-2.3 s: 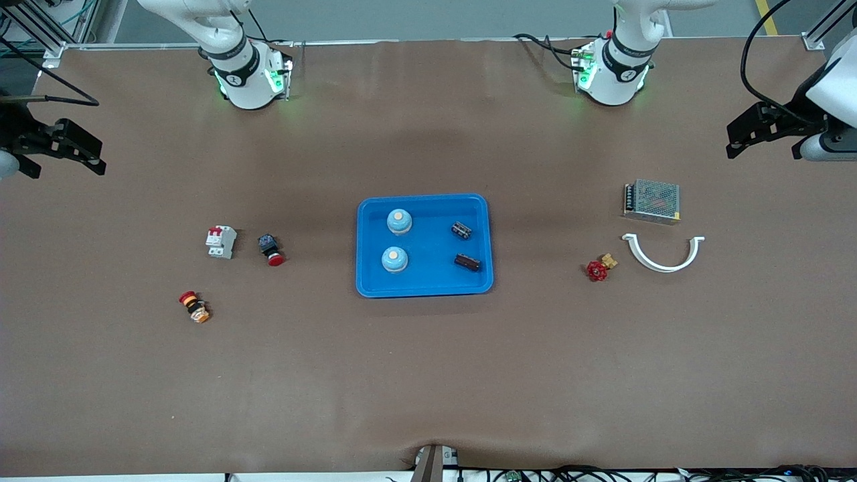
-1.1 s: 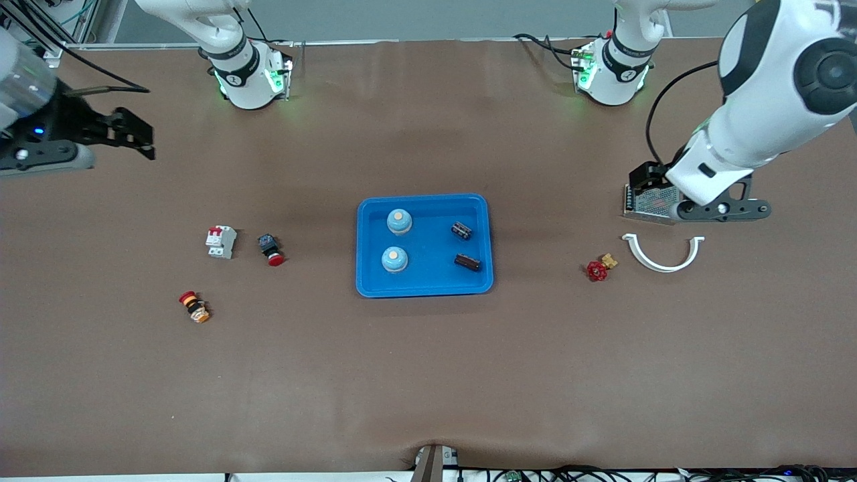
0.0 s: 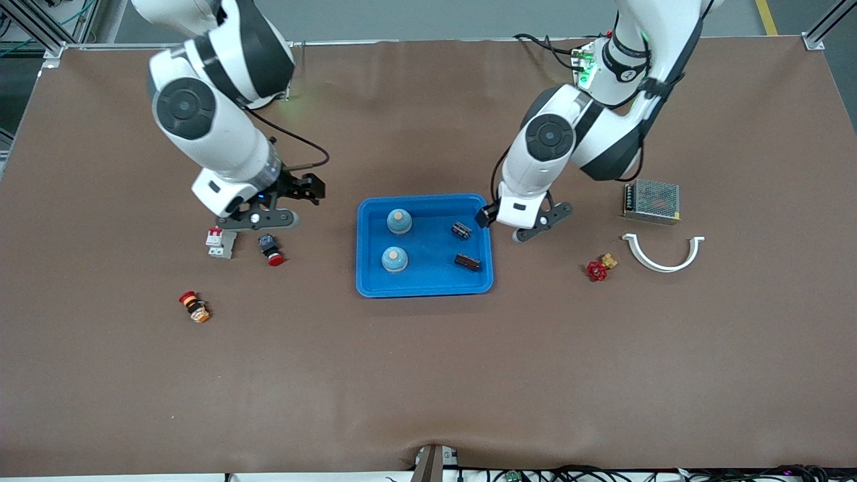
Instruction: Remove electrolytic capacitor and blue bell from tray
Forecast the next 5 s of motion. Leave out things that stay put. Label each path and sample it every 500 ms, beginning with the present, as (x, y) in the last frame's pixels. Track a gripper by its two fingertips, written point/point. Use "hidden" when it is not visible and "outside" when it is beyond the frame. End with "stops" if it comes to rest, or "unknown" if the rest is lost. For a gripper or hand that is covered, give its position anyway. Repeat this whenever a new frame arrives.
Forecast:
light blue bell: (399, 221) (399, 221) (399, 221) (399, 221) (399, 221) (399, 221) hidden hidden hidden (382, 224) (338, 232)
short black electrolytic capacitor: (461, 230) (461, 230) hidden hidden hidden hidden hidden hidden hidden hidden (666, 246)
robot's left gripper: (485, 224)/(517, 205) (458, 238)/(481, 218) (452, 238)/(469, 221) (457, 234)/(465, 226) (475, 243)/(483, 233) (525, 250)/(535, 240) (589, 258)/(600, 249) (638, 255)/(650, 248) (661, 250)/(674, 244) stops
robot's right gripper: (273, 204)/(317, 201) (324, 219)/(364, 218) (354, 226)/(391, 225) (366, 227)/(402, 225) (375, 224)/(410, 222) (380, 221)/(413, 219) (382, 220)/(415, 218) (383, 221)/(415, 218) (386, 223)/(408, 221) (381, 221)/(404, 219) (330, 223)/(356, 220)

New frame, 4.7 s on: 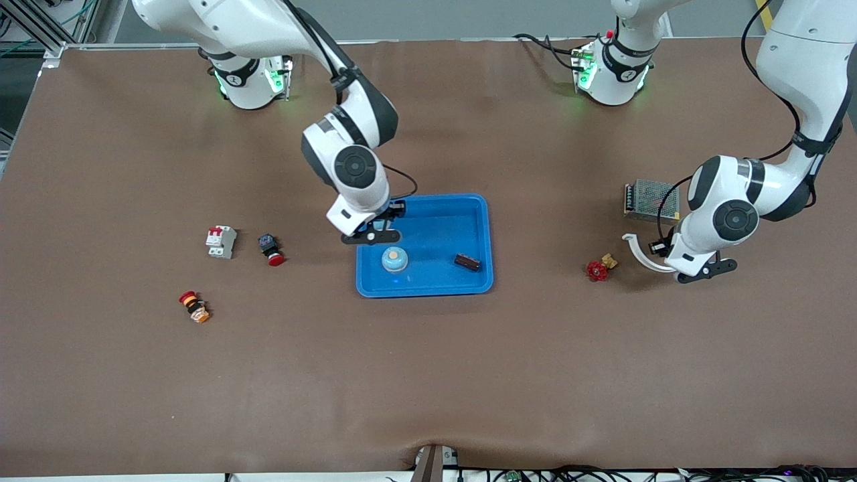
light blue bell: (382, 224) (300, 238) (198, 249) (127, 251) (123, 249) (140, 247) (147, 248) (154, 249) (162, 250) stops
robot's left gripper: (660, 248)/(672, 244) (658, 249)/(677, 244) (656, 249)/(692, 239) (644, 245)/(681, 233) (609, 256)/(642, 237) (547, 264)/(576, 240) (491, 264)/(517, 239) (471, 265)/(489, 244) (459, 264)/(472, 246) (460, 264)/(467, 255) (457, 273)/(463, 264)
robot's right gripper: (365, 219)/(389, 218) (285, 234)/(311, 226) (184, 255)/(208, 240) (108, 258)/(131, 240) (110, 256)/(131, 239) (130, 253)/(151, 237) (135, 255)/(155, 239) (146, 258)/(166, 242) (152, 259)/(171, 243) stops

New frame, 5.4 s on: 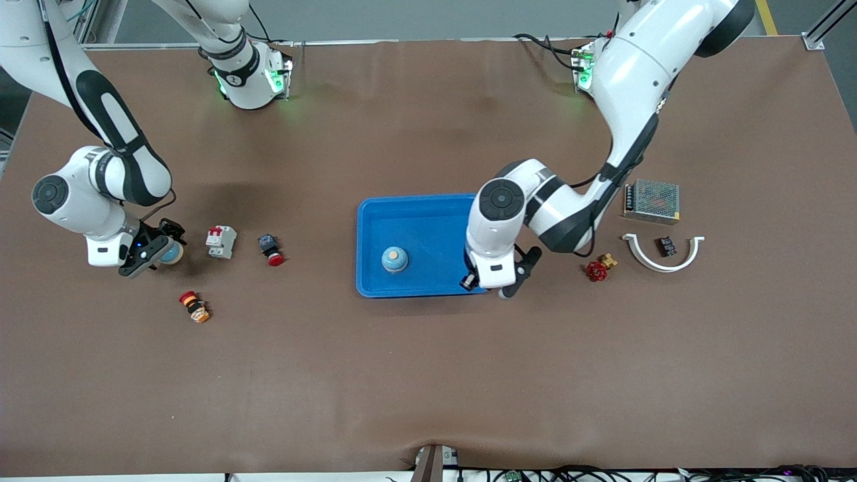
long dark brown electrolytic capacitor: hidden hidden hidden (634, 299) (673, 297) (676, 299) (674, 294) stops
robot's left gripper: (474, 283)/(481, 274) (521, 291)/(529, 281) (579, 298)/(587, 288) (633, 297)/(643, 290) (670, 292)/(680, 285) (673, 299)/(683, 293) (668, 288)/(679, 284) (662, 289)/(682, 282) (664, 301)/(698, 288) (675, 313)/(710, 299) (696, 313)/(733, 295)
robot's right gripper: (154, 266)/(181, 243) (145, 263)/(175, 239) (192, 248)/(231, 232) (256, 240)/(298, 234) (320, 251)/(359, 252) (344, 258)/(381, 260) (359, 258)/(395, 259) (370, 256)/(405, 257) stops

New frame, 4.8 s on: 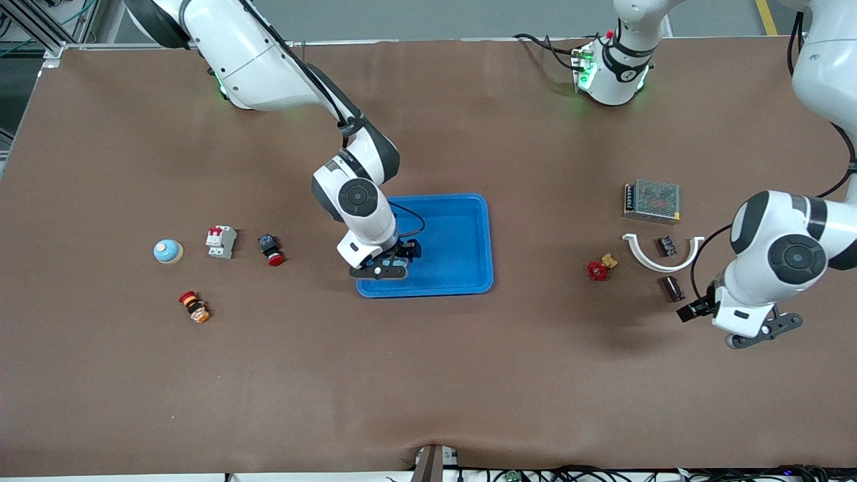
light blue bell: (394, 260) (394, 260) (394, 260) (392, 264) (375, 274) (328, 286) (277, 302) (246, 309) stops
robot's left gripper: (688, 316)/(725, 300) (706, 303)/(747, 285) (708, 291)/(756, 278) (729, 248)/(780, 236) (730, 198)/(787, 193) (733, 181)/(790, 176) (732, 181)/(789, 176) (728, 185)/(784, 181) stops
robot's right gripper: (376, 259)/(410, 259) (374, 262)/(407, 262) (376, 261)/(410, 261) (382, 265)/(406, 265) (367, 270)/(392, 270) (312, 286)/(339, 279) (263, 305)/(288, 293) (233, 319)/(256, 303) stops

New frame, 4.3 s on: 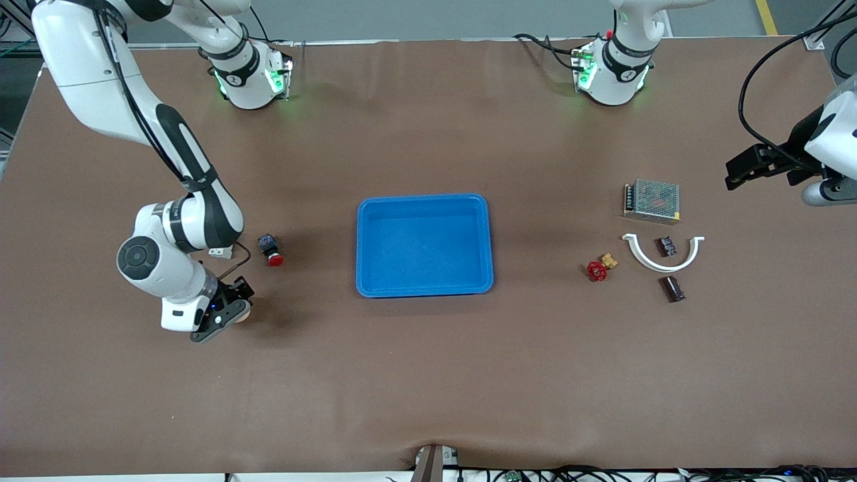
robot's left gripper: (730, 186)/(786, 181) (725, 184)/(781, 181) (725, 181)/(782, 178) (721, 179)/(778, 176) (723, 179)/(780, 176) (724, 177)/(781, 174) (725, 176)/(783, 172) (724, 169)/(782, 165) stops
robot's right gripper: (226, 320)/(248, 304) (229, 320)/(250, 304) (231, 319)/(252, 303) (226, 323)/(256, 301) (224, 311)/(258, 289) (210, 249)/(255, 232) (130, 175)/(185, 161) (43, 118)/(106, 113) (14, 126)/(76, 125) stops

